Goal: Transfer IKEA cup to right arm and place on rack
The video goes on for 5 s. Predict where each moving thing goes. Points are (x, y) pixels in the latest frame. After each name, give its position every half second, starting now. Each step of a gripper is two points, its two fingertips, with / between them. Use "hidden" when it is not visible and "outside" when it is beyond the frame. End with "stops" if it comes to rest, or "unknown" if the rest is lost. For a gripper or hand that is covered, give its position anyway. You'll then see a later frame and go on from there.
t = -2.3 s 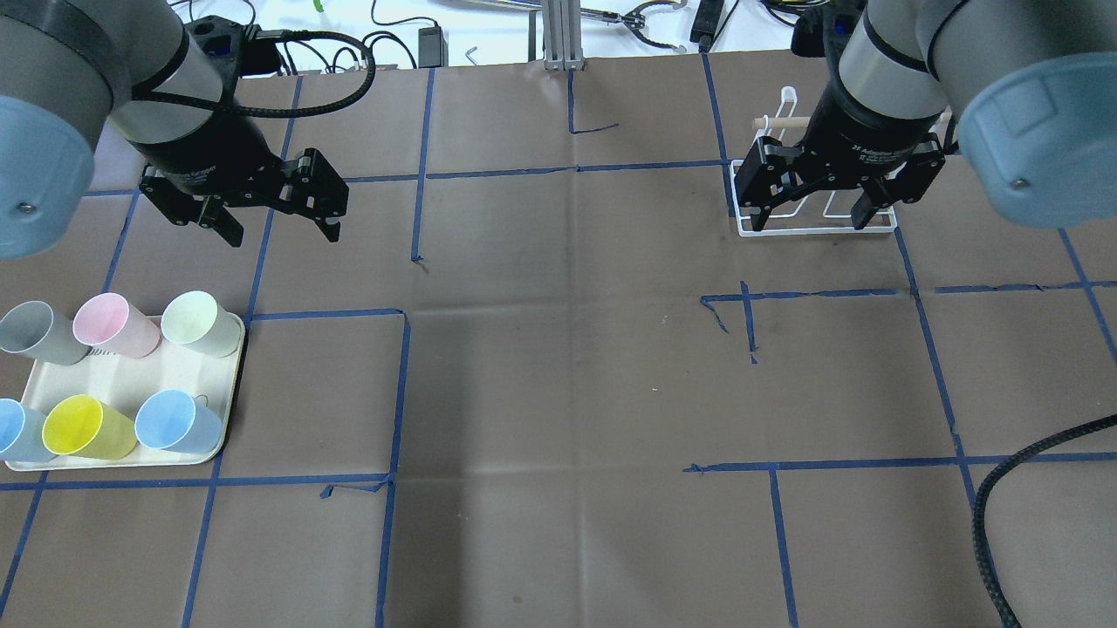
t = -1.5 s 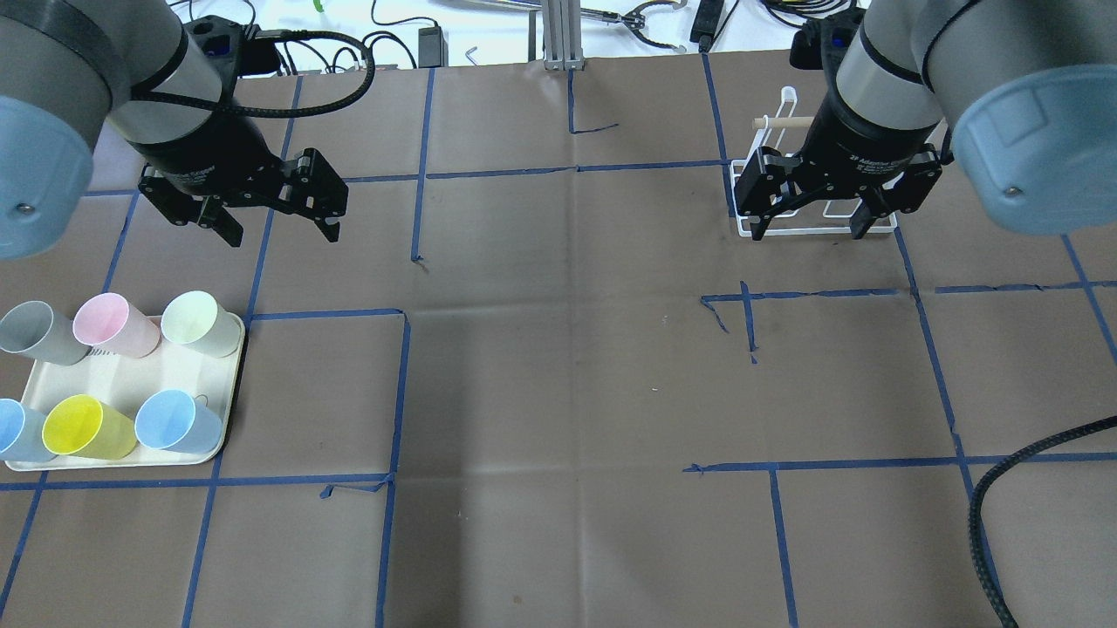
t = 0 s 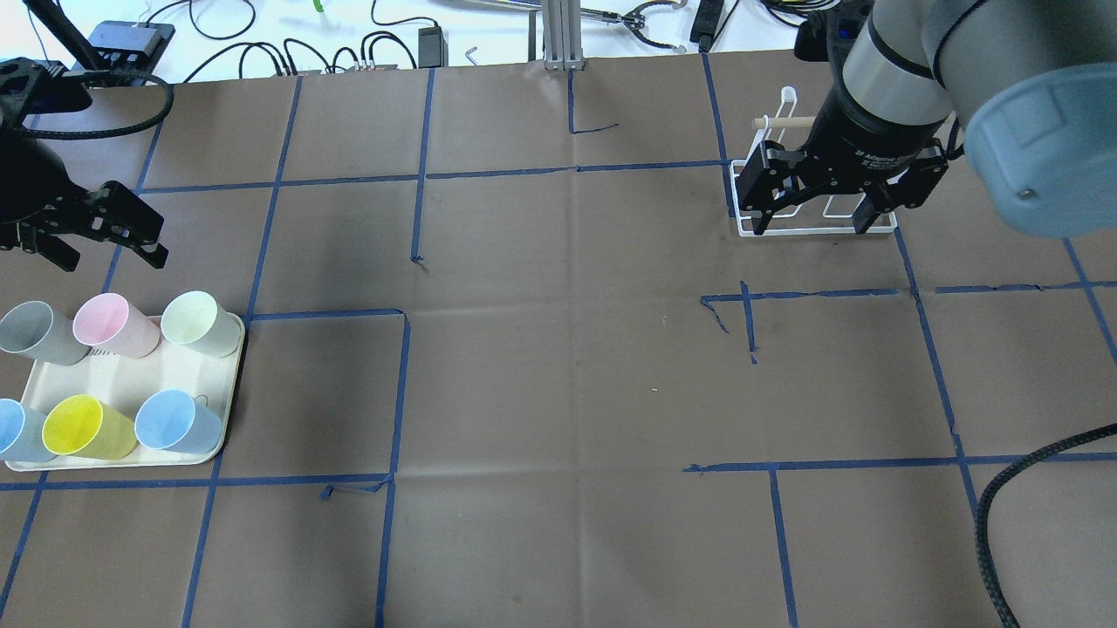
pale white cup: (202, 324) (202, 324) (202, 324) (202, 324) (202, 324) (199, 324) (190, 307) (175, 270) (254, 221) (344, 171) (399, 144)
robot's left gripper: (76, 268)/(157, 265) (109, 274)/(183, 271) (158, 293)/(223, 290) (182, 312)/(243, 309) (188, 321)/(246, 318) (215, 325)/(224, 325) (198, 320)/(199, 320) (174, 269)/(176, 269) (274, 213)/(275, 213) (358, 162)/(359, 162) (402, 128)/(403, 128)
robot's right gripper: (756, 227)/(848, 227) (697, 204)/(778, 215) (610, 169)/(680, 207) (569, 108)/(628, 169) (578, 85)/(616, 154) (590, 140)/(614, 205) (602, 137)/(623, 203) (619, 122)/(636, 191) (639, 101)/(648, 174) (638, 110)/(647, 181) (643, 112)/(651, 184)

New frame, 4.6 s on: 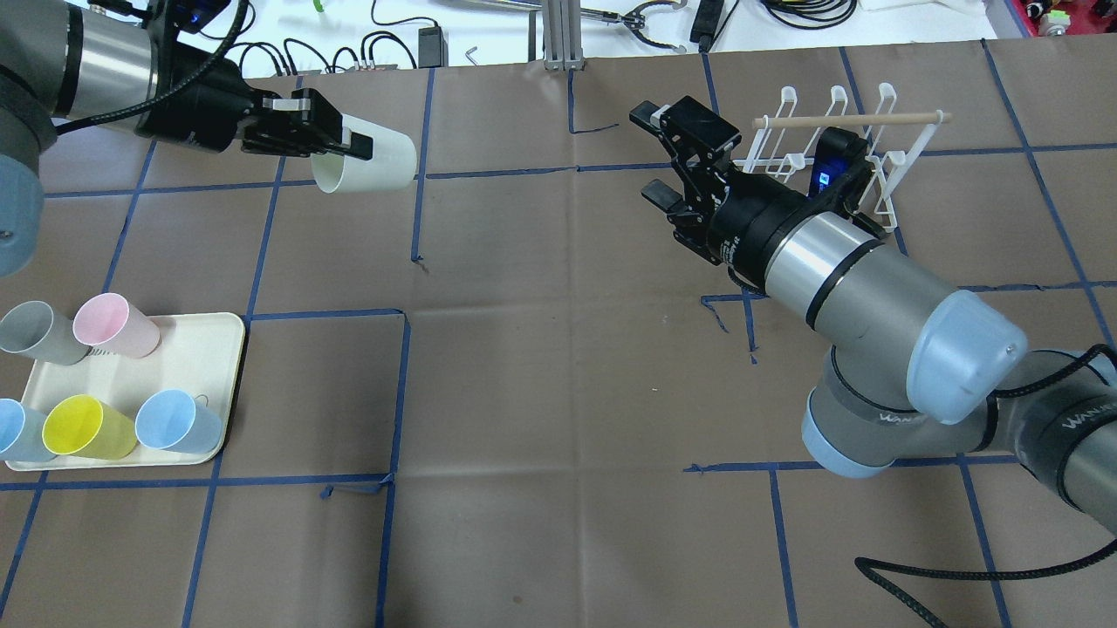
pale white cup: (365, 157) (413, 139) (457, 161) (501, 190) (530, 208) (539, 212) stops
robot's left gripper: (375, 146)/(376, 146) (417, 137)/(418, 137) (471, 176)/(473, 177) (507, 213)/(508, 214) (544, 241)/(545, 242) stops
robot's right gripper: (638, 111)/(647, 182) (647, 113)/(652, 188) (645, 120)/(641, 200) (619, 124)/(617, 207) (598, 127)/(600, 211) (597, 146)/(600, 228) (601, 153)/(605, 241) (599, 170)/(604, 259) (573, 186)/(583, 273) (559, 169)/(571, 256) (549, 169)/(562, 253)

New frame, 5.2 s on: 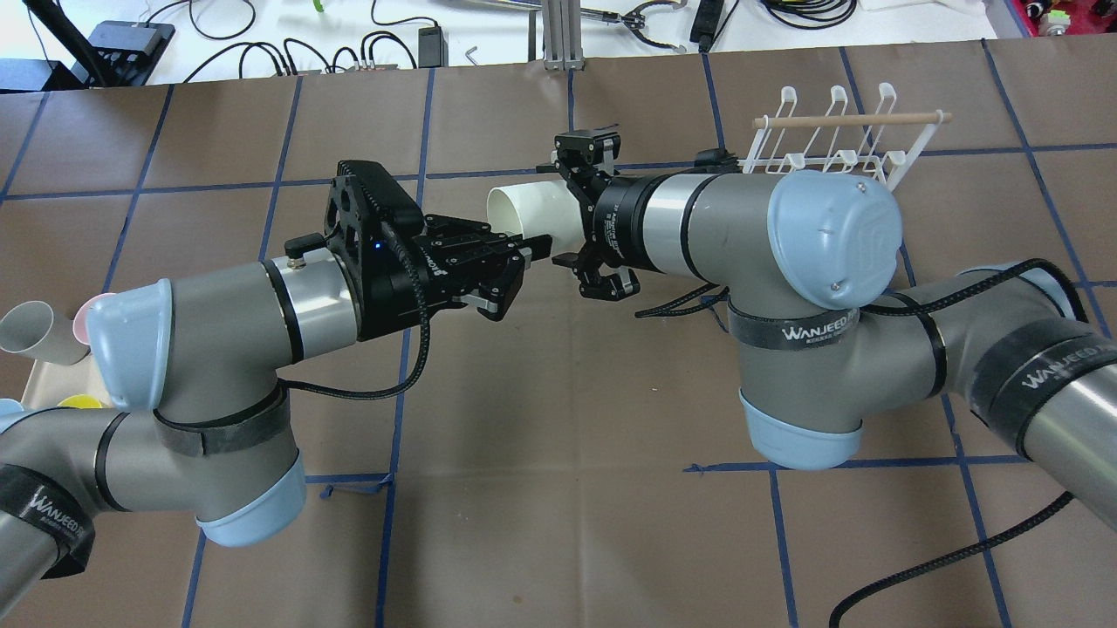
pale white cup: (541, 213) (541, 213) (538, 212) (537, 209) (557, 181) (607, 127) hidden hidden hidden hidden (796, 73)
robot's left gripper: (548, 243)/(549, 244) (548, 243)/(549, 244) (547, 240)/(549, 243) (522, 225)/(554, 248) (418, 185)/(472, 210) (338, 167)/(393, 170) (262, 171)/(326, 148) (211, 217)/(295, 195) (192, 255)/(286, 242) (135, 290)/(230, 289) (67, 393)/(154, 390)
robot's right gripper: (545, 171)/(558, 255) (540, 180)/(551, 244) (537, 180)/(547, 240) (536, 176)/(547, 236) (553, 140)/(561, 201) (613, 84)/(625, 142) (676, 38)/(701, 84) (749, 3)/(788, 27) outside (779, 24)/(824, 27) (782, 39)/(826, 43)

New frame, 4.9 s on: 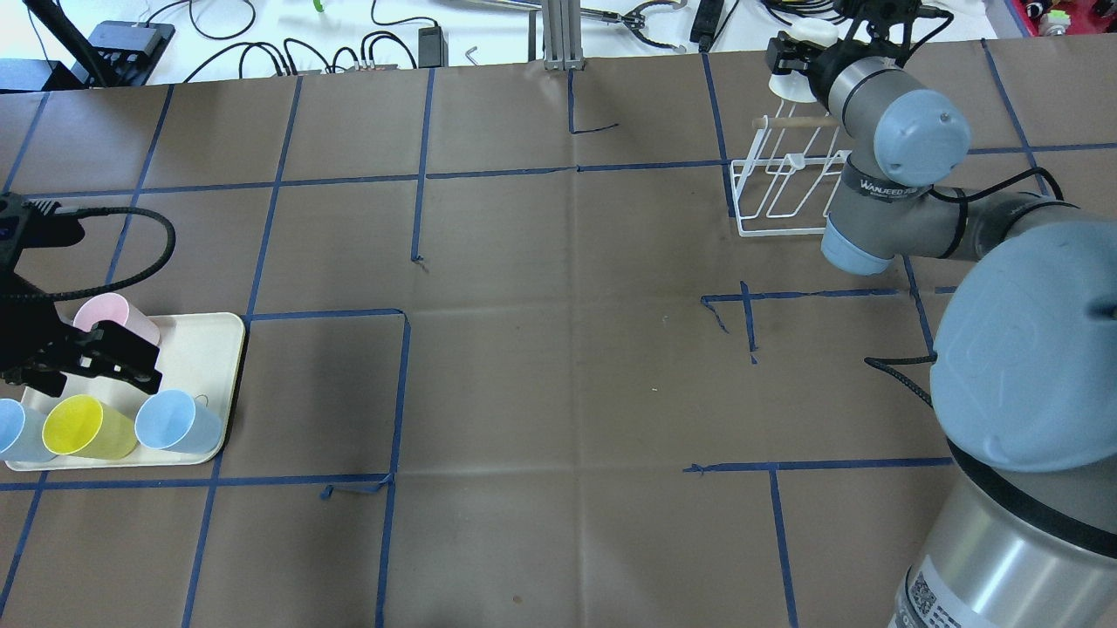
pale white cup: (796, 72) (793, 87) (782, 113) stops
light blue cup: (178, 422) (178, 422) (178, 422) (178, 422) (177, 422) (171, 419) (138, 371) (108, 321) (151, 221) (253, 117) (375, 70)
robot's left gripper: (68, 383)/(157, 381) (79, 414)/(160, 410) (121, 414)/(194, 412) (146, 421)/(214, 418) (166, 426)/(221, 424) (182, 426)/(200, 425) (170, 401)/(172, 401) (130, 317)/(132, 317) (185, 195)/(187, 195) (291, 82)/(293, 82) (392, 59)/(394, 59)
robot's right gripper: (782, 38)/(826, 41) (778, 54)/(822, 57) (759, 56)/(821, 60) (762, 38)/(826, 42) outside outside (704, 18)/(762, 64) (677, 38)/(706, 109) (673, 35)/(682, 114) (680, 34)/(672, 118) (679, 45)/(670, 128)

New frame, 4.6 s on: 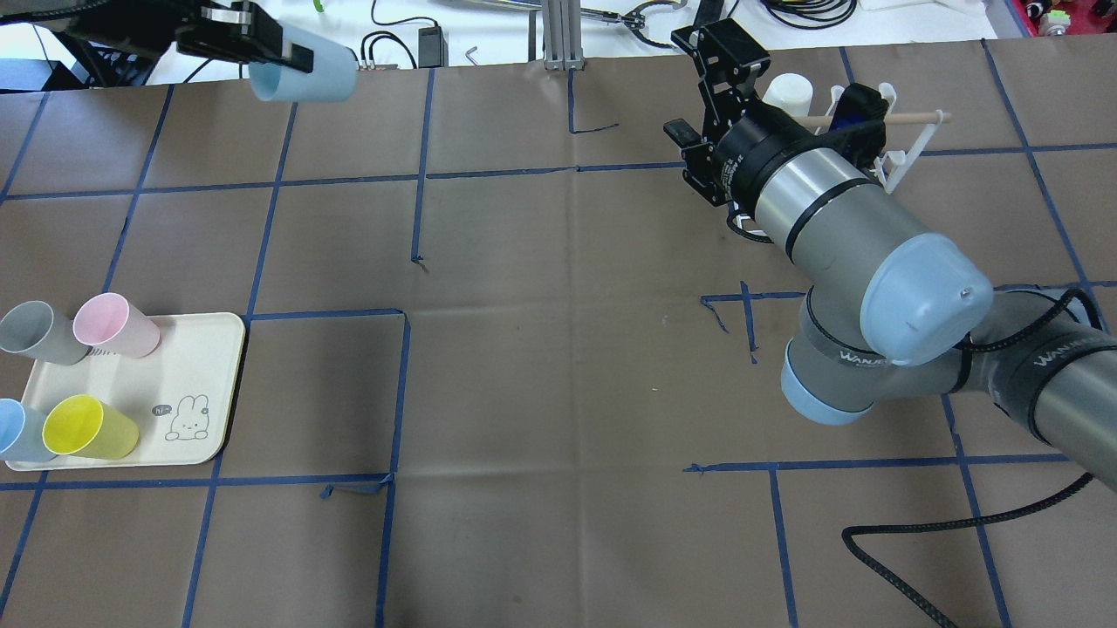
light blue cup: (304, 68) (404, 71) (471, 87) (508, 119) (526, 135) stops
robot's left gripper: (323, 58)/(325, 57) (416, 75)/(418, 76) (481, 105)/(482, 105) (527, 140)/(529, 141) (535, 161)/(537, 162) stops
robot's right gripper: (681, 36)/(671, 120) (673, 54)/(665, 136) (634, 84)/(625, 166) (614, 98)/(608, 180) (588, 98)/(587, 179) (560, 95)/(562, 176) (544, 94)/(548, 175) (542, 95)/(546, 175) (532, 94)/(538, 172) (526, 103)/(533, 170) (523, 106)/(532, 166)

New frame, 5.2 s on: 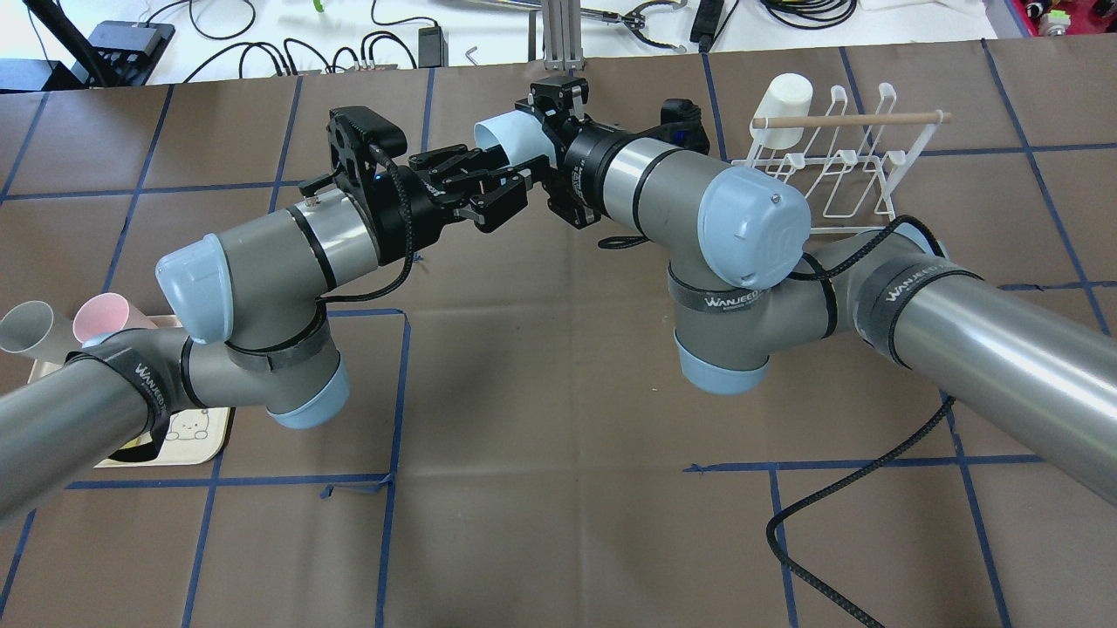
light blue cup: (522, 140) (530, 134) (593, 102) (656, 70) (732, 36) (823, 25) (878, 29) (890, 46) (893, 68) (869, 110) (869, 114)
robot's left gripper: (526, 152)/(544, 161) (499, 145)/(542, 165) (418, 123)/(458, 139) (374, 107)/(412, 102) (336, 85)/(390, 61) (311, 141)/(380, 122) (274, 202)/(354, 187) (255, 232)/(340, 218) stops
robot's right gripper: (523, 106)/(531, 164) (525, 103)/(533, 161) (538, 87)/(545, 146) (628, 25)/(641, 81) outside/(758, 38) outside/(854, 2) (871, 6)/(918, 15) (880, 29)/(927, 35) (875, 50)/(920, 55) (866, 57)/(927, 65) (872, 31)/(936, 39)

